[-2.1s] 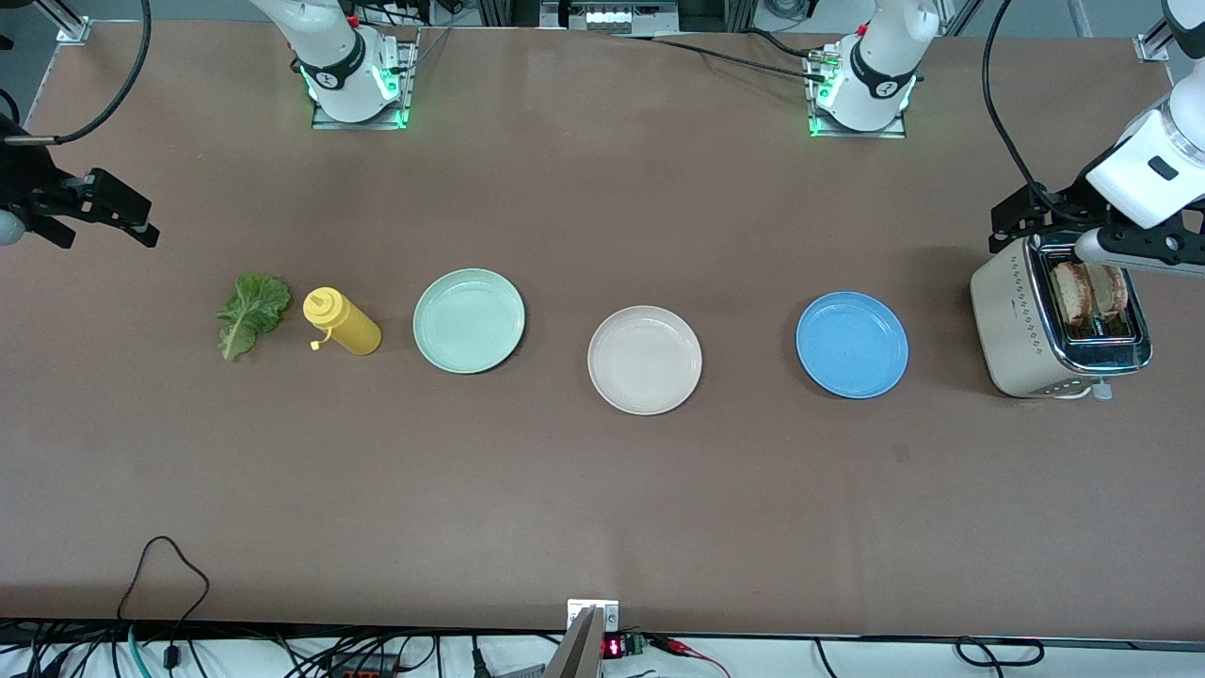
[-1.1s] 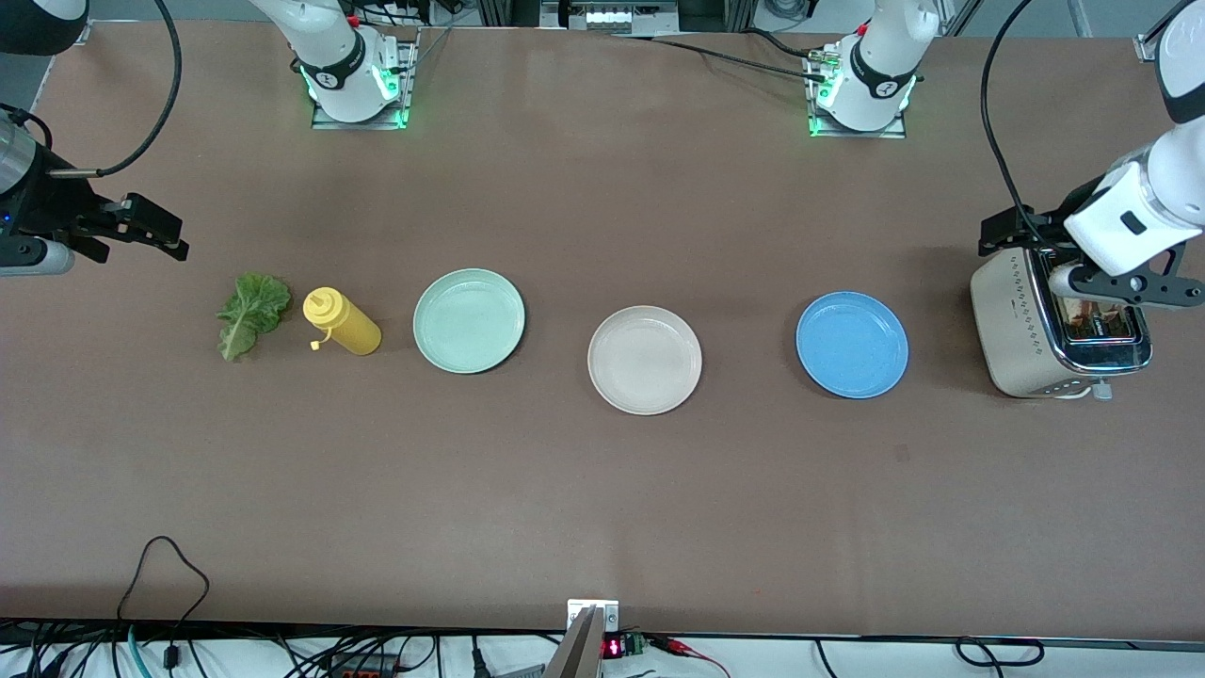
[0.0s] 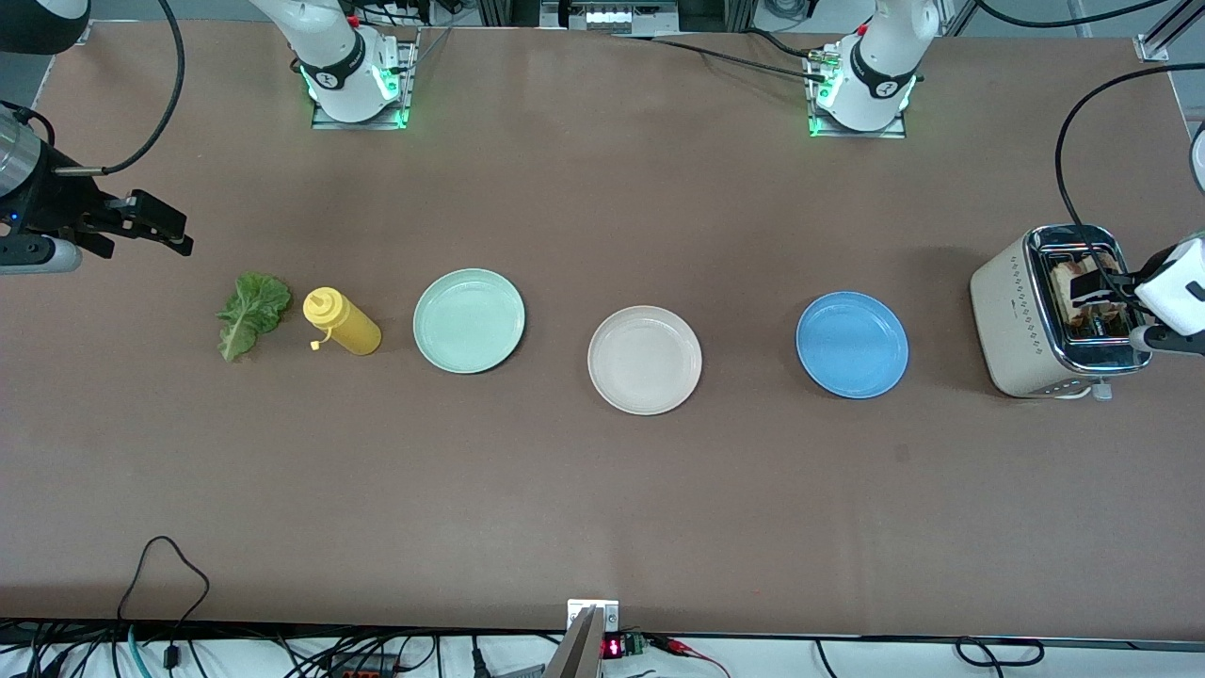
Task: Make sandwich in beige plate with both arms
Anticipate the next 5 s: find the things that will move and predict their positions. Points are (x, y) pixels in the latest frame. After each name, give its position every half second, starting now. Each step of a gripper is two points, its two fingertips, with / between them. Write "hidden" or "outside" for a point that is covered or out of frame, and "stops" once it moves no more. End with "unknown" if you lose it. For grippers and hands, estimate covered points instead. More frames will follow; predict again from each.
bread slice: (1069, 296) (1069, 296) (1069, 296) (1071, 295) (1076, 292) (1044, 284) (957, 275) (794, 273) (698, 310) (674, 332) (655, 348)
robot's left gripper: (1077, 301)/(1152, 307) (1053, 300)/(1119, 304) (1052, 289)/(1089, 292) (1064, 288)/(1071, 288) (1090, 276)/(1097, 276) (1117, 241)/(1125, 242) (978, 249)/(984, 252) (797, 255)/(802, 258) (716, 312)/(718, 312) (682, 323)/(683, 324) (686, 344)/(686, 345)
robot's right gripper: (114, 251)/(186, 249) (114, 251)/(186, 249) (114, 251)/(186, 249) (114, 251)/(186, 249) (114, 251)/(187, 248) (114, 251)/(187, 248) (114, 251)/(187, 248) (115, 250)/(187, 248) (116, 251)/(188, 247) (136, 267)/(189, 239) (186, 291)/(217, 243)

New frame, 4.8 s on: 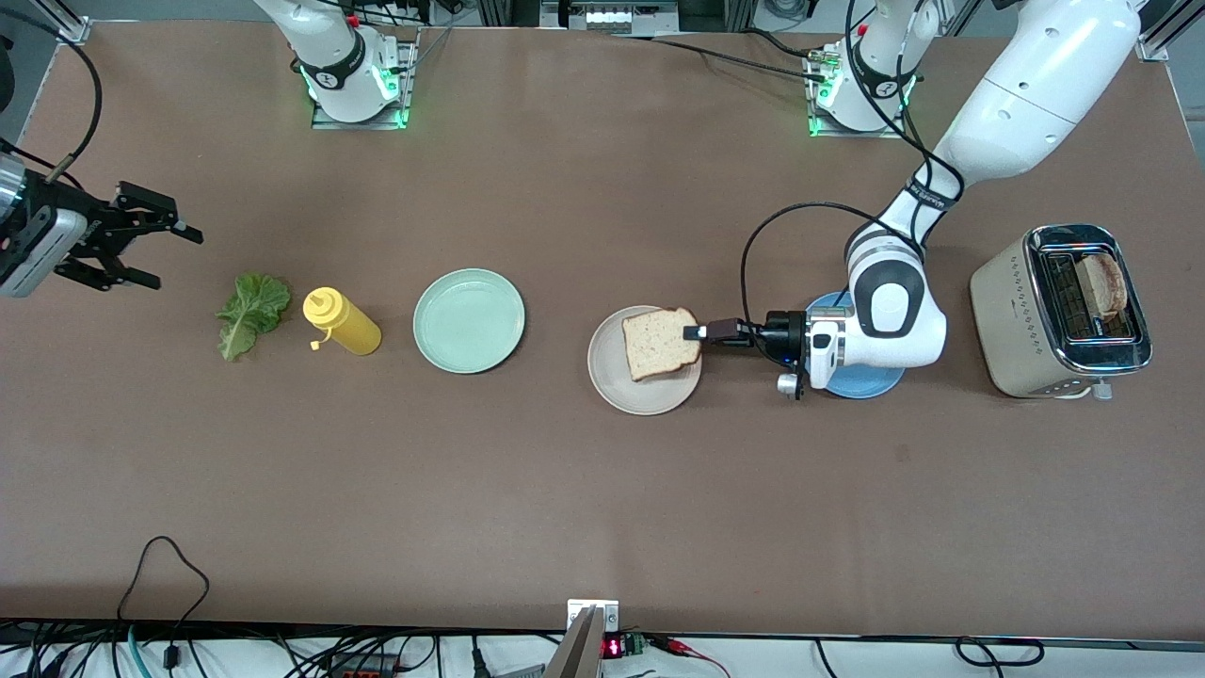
yellow mustard bottle: (343, 322) (343, 322) (343, 322) (343, 322) (348, 323) (356, 323) (360, 328) (362, 336) (365, 345) (398, 349) (442, 346)
robot's left gripper: (684, 333)/(685, 334) (673, 342)/(674, 343) (658, 336)/(659, 337) (662, 333)/(670, 349) (683, 322)/(701, 349) (712, 311)/(745, 338) (781, 292)/(827, 319) (841, 300)/(904, 320) (908, 286)/(983, 302) (989, 270)/(1066, 270) (982, 240)/(1061, 244)
robot's right gripper: (158, 282)/(199, 241) (215, 307)/(239, 256) (270, 338)/(291, 289) (305, 347)/(324, 300) (331, 355)/(349, 307) (351, 355)/(366, 307) (368, 350)/(381, 302) (378, 345)/(386, 314) (386, 364)/(393, 340) (406, 376)/(414, 354) (449, 376)/(458, 354)

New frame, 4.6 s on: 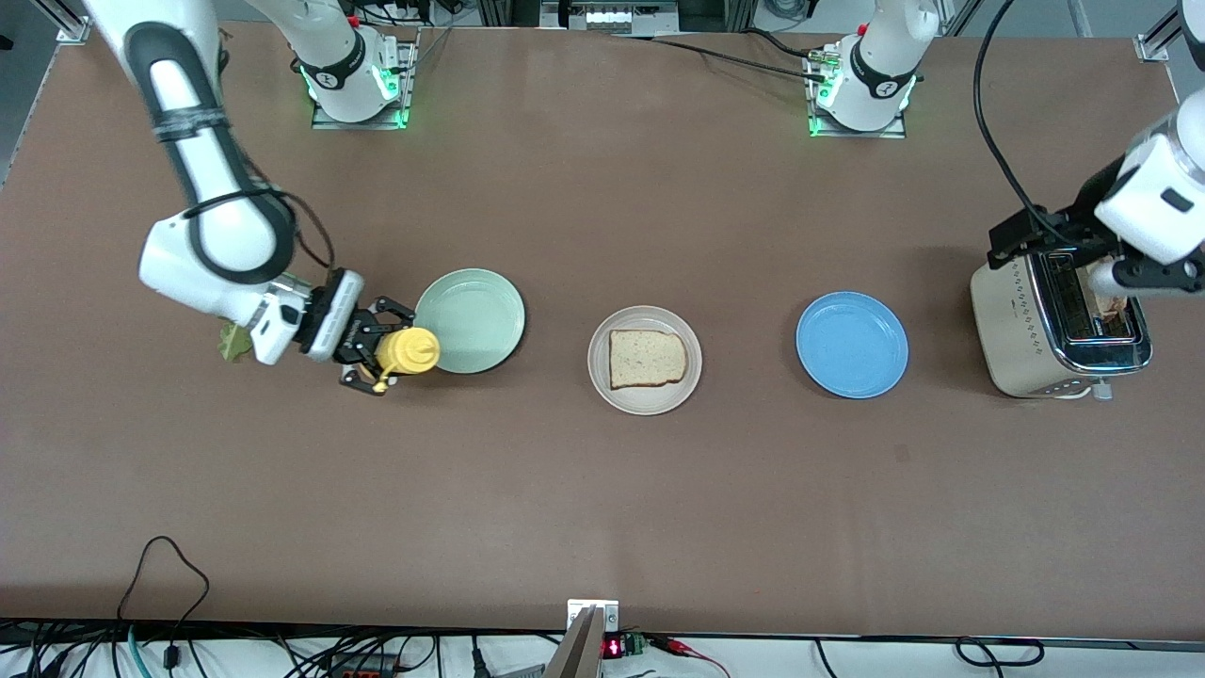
yellow mustard bottle: (409, 350) (452, 345) (494, 339) (523, 329) (541, 335) (555, 333) (552, 335) (535, 336) (497, 310) (437, 298) (379, 300)
robot's left gripper: (992, 261)/(1070, 260) (982, 239)/(1060, 243) (987, 240)/(1066, 243) (985, 238)/(1063, 242) (984, 234)/(1062, 238) (983, 234)/(1060, 238) (980, 233)/(1057, 237) (978, 228)/(1054, 232) stops
robot's right gripper: (418, 376)/(426, 354) (458, 375)/(466, 352) (490, 361)/(499, 339) (517, 351)/(524, 332) (532, 359)/(535, 341) (542, 357)/(544, 340) (540, 358)/(543, 342) (528, 364)/(533, 346) (504, 330)/(511, 309) (432, 324)/(439, 300) (385, 324)/(389, 299)

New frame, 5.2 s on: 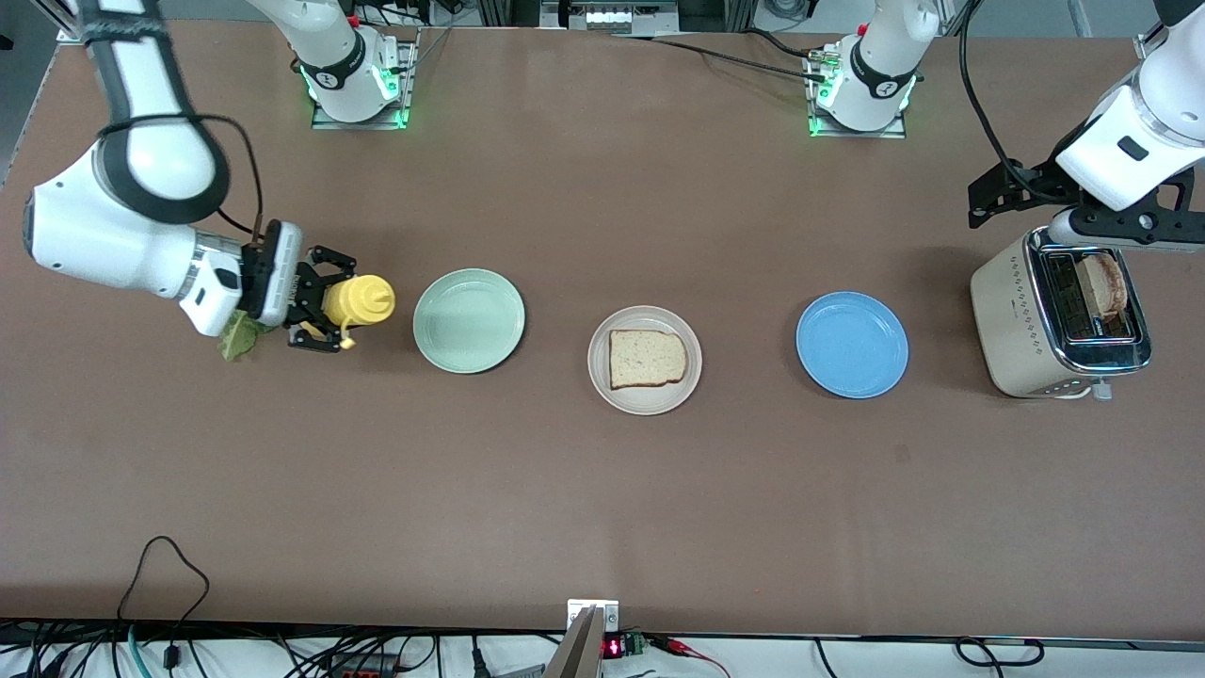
robot's right gripper: (369, 326)/(374, 302) (362, 316)/(366, 293) (371, 317)/(375, 296) (374, 319)/(378, 298) (377, 323)/(382, 297) (347, 343)/(357, 294) (308, 330)/(318, 281) (256, 324)/(265, 273) (187, 311)/(209, 262) (155, 287)/(206, 253) (133, 267)/(198, 250)

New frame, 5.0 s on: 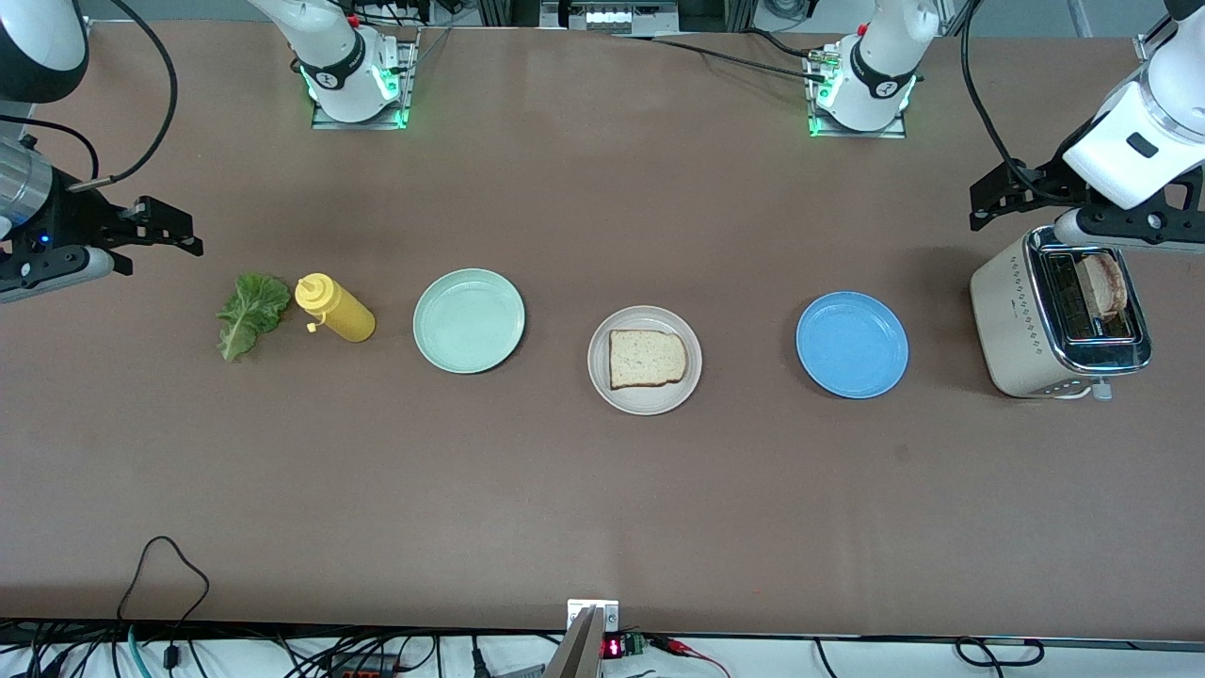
green lettuce leaf: (252, 313) (252, 313) (252, 313) (252, 313) (252, 313) (252, 313) (250, 314) (244, 317) (218, 305) (169, 278) (205, 265)
robot's right gripper: (133, 268)/(197, 250) (135, 258)/(204, 249) (125, 250)/(196, 244) (118, 284)/(183, 284) (152, 326)/(209, 326) (195, 347)/(246, 346) (214, 346)/(246, 344) (228, 344)/(230, 344) (190, 346)/(191, 346) (120, 315)/(122, 314) (180, 301)/(182, 300)

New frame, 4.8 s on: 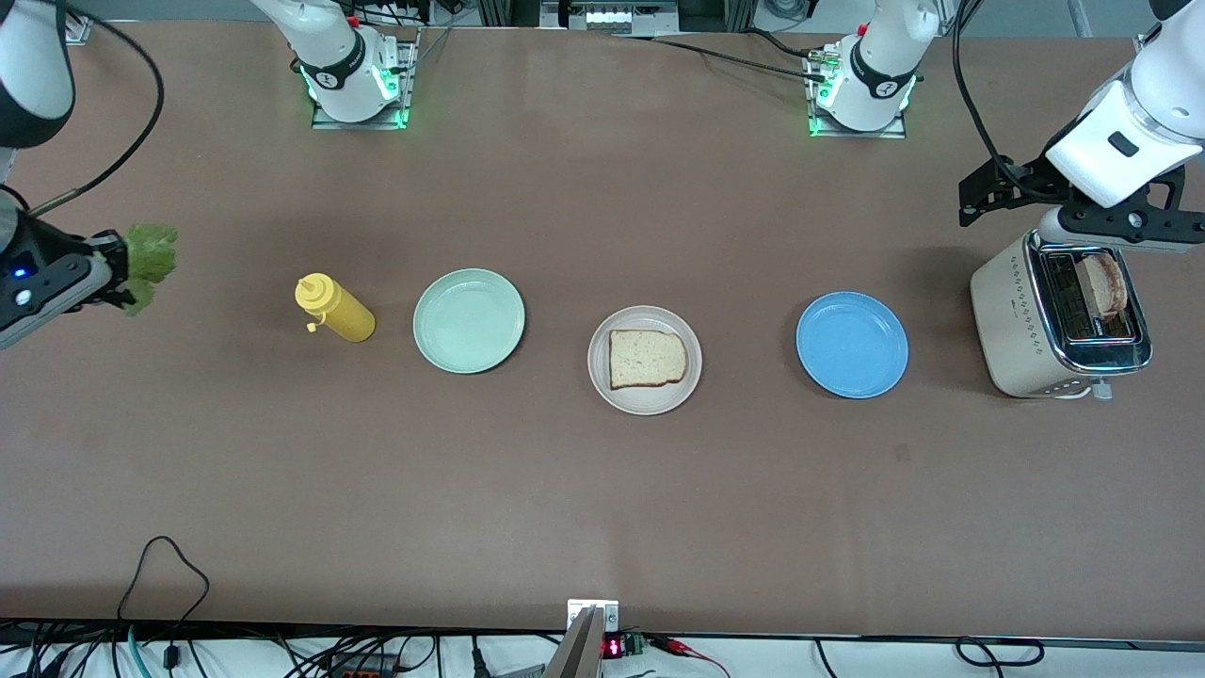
green lettuce leaf: (143, 264) (272, 267) (399, 287) (525, 329) (610, 357) (633, 366) (639, 370) stops
robot's left gripper: (964, 220)/(1042, 227) (963, 219)/(1041, 227) (963, 219)/(1040, 227) (963, 219)/(1040, 227) (962, 219)/(1040, 227) (962, 219)/(1040, 227) (962, 219)/(1040, 227) (956, 230)/(1031, 236) (1010, 263)/(1080, 260) (1066, 293)/(1137, 294) (1076, 299)/(1139, 303)
robot's right gripper: (125, 301)/(127, 300) (259, 296)/(260, 294) (421, 307)/(422, 305) (567, 336)/(567, 334) (630, 366)/(630, 364) (652, 365)/(653, 362) (645, 379)/(661, 349) (541, 392)/(574, 340) (384, 383)/(434, 336) (248, 356)/(307, 316) (137, 331)/(206, 305)

